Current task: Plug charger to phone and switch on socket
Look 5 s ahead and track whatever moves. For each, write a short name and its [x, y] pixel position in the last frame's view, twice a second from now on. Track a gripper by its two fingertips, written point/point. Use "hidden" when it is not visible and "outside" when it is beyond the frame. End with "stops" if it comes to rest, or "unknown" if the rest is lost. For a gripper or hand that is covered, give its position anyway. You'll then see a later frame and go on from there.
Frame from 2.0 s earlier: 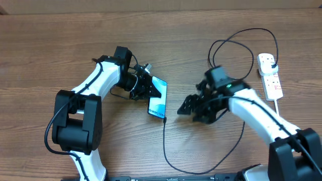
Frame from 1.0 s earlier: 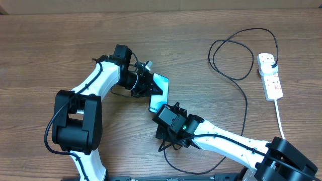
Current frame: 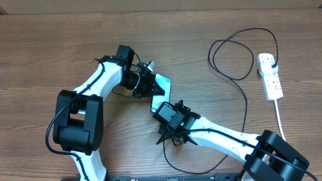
Galaxy S24+ phone: [161, 94] [152, 90] [144, 86] [144, 87] [144, 88] [143, 88] [143, 87] [142, 86] [140, 84] [141, 83] [143, 83]
robot's left gripper: [164, 93]/[164, 93] [150, 85]/[150, 85] [146, 84]/[146, 84] [146, 85]/[146, 85] [146, 86]/[147, 86] [147, 86]/[147, 86] [147, 86]/[147, 86] [141, 83]/[141, 83] [141, 81]/[141, 81] [145, 81]/[145, 81] [145, 80]/[145, 80]
robot's right gripper: [164, 127]/[174, 132] [162, 123]/[170, 126] [167, 126]/[168, 126] [167, 124]/[169, 125] [166, 121]/[171, 123] [164, 120]/[172, 122] [171, 122]/[171, 122] [145, 122]/[145, 122] [146, 127]/[146, 127] [146, 119]/[146, 119] [143, 116]/[143, 116]

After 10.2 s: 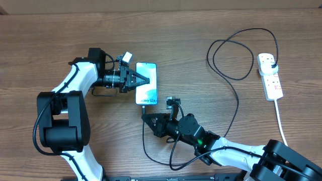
Galaxy S24+ phone: [146, 83] [145, 83] [144, 83] [144, 83] [143, 83] [143, 82] [142, 80] [142, 78] [143, 80] [145, 85] [146, 86]
black charger cable plug: [143, 109] [145, 108] [145, 107] [144, 107] [144, 106] [144, 105] [144, 104] [144, 103] [145, 104] [146, 109] [146, 110]
robot's right gripper: [144, 116]/[144, 116] [145, 114]/[145, 114] [146, 113]/[146, 113] [146, 113]/[146, 113] [145, 111]/[145, 111] [146, 110]/[146, 110] [144, 107]/[144, 107] [144, 106]/[144, 106] [145, 105]/[146, 105] [148, 87]/[161, 94] [157, 105]/[174, 114]

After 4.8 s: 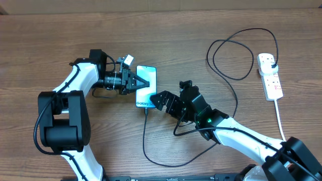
Galaxy S24+ phone: [146, 86] [146, 86] [146, 86] [146, 86] [146, 86] [145, 85] [147, 86] [149, 87] [156, 90] [160, 90] [160, 89]
black charger cable plug: [146, 111] [146, 110] [146, 110] [146, 110] [146, 109] [145, 109] [147, 110] [149, 111] [154, 115] [157, 115] [158, 114]
robot's left gripper: [148, 84]/[148, 84] [148, 84]/[148, 84] [148, 83]/[148, 83] [148, 83]/[148, 83] [148, 83]/[148, 83] [148, 83]/[148, 83] [148, 83]/[148, 83] [152, 84]/[152, 84] [158, 86]/[158, 86] [164, 89]/[164, 89] [163, 86]/[163, 86]
robot's right gripper: [153, 99]/[169, 108] [163, 114]/[180, 124] [162, 113]/[180, 122] [162, 113]/[180, 123] [162, 113]/[180, 123] [159, 112]/[177, 120] [168, 96]/[179, 105] [167, 102]/[173, 105] [168, 103]/[171, 105] [162, 109]/[164, 109] [160, 101]/[162, 100]

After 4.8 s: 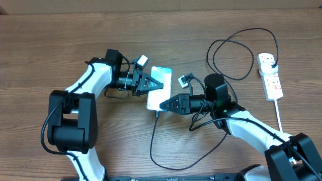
Galaxy S24+ phone: [159, 89] [160, 89] [160, 88] [160, 87] [165, 92] [169, 96] [176, 100] [181, 101] stops
black charger cable plug: [157, 114] [158, 114] [158, 113] [157, 113] [161, 116] [165, 119] [170, 122] [174, 123] [175, 122] stops
robot's left gripper: [163, 86]/[163, 86] [164, 86]/[164, 86] [164, 85]/[164, 85] [164, 86]/[164, 84] [163, 89]/[164, 84] [160, 82]/[164, 79] [145, 84]/[158, 85] [142, 85]/[157, 85] stops
robot's right gripper: [161, 105]/[162, 104] [160, 96]/[163, 97] [160, 97]/[161, 98] [160, 97]/[160, 97] [161, 101]/[161, 101] [168, 105]/[168, 105] [178, 110]/[178, 110] [180, 110]/[180, 110] stops

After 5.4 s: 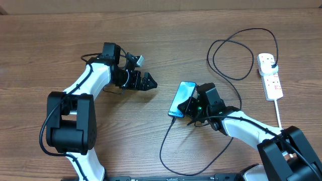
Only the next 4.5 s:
robot's right gripper: [180, 107]/[183, 108] [183, 103]/[187, 104] [184, 101]/[189, 104] [184, 101]/[189, 104] [183, 103]/[190, 107] [185, 96]/[205, 107] [185, 95]/[205, 105] [185, 94]/[205, 105] [185, 94]/[205, 104] [192, 96]/[214, 107]

